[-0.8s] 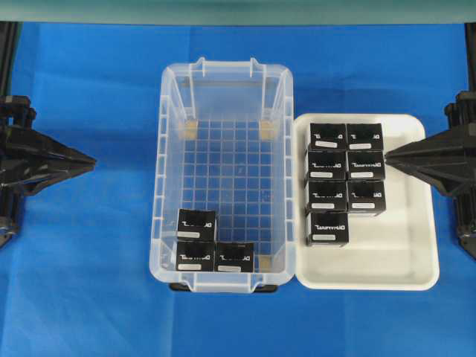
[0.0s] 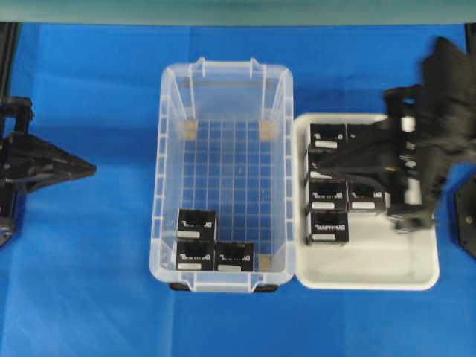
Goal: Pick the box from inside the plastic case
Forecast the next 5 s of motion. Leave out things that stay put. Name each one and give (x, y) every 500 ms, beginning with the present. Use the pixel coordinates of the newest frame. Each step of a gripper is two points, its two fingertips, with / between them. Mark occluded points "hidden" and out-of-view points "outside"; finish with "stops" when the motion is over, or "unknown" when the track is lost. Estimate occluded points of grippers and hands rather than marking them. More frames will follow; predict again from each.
small black box: (196, 225) (196, 225) (196, 225) (196, 225) (196, 225) (197, 217) (198, 210) (199, 201) (196, 193) (219, 140) (324, 161)
small black box: (195, 256) (195, 256) (195, 256) (195, 256) (195, 256) (195, 254) (195, 251) (196, 244) (197, 241) stops
robot's left gripper: (83, 159)/(83, 159) (75, 157)/(75, 157) (64, 157)/(64, 157) (64, 161)/(64, 161) (58, 159)/(58, 159) stops
robot's right gripper: (326, 171)/(326, 171) (254, 188)/(254, 188) (218, 202)/(218, 201) (199, 222)/(199, 193) (192, 240)/(193, 190) (192, 248)/(190, 199) (194, 227)/(196, 180) (195, 227)/(196, 182) (190, 216)/(191, 187) (205, 154)/(209, 119) (331, 160)/(330, 120)

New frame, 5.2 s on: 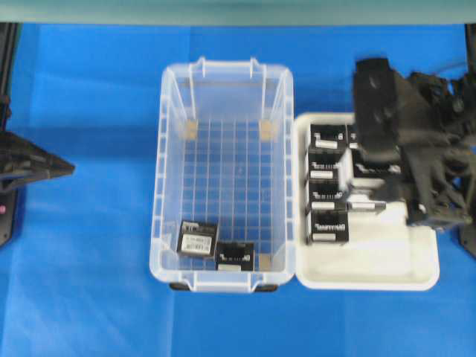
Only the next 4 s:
small black box: (370, 176) (370, 202) (370, 228) (369, 233) stops
robot's right gripper: (370, 198)/(366, 159) (386, 245)/(381, 212) (370, 250)/(367, 220) (366, 250)/(364, 220) (365, 255)/(364, 214) (360, 254)/(358, 207) (377, 241)/(370, 187) (398, 222)/(385, 160) (426, 210)/(411, 145)

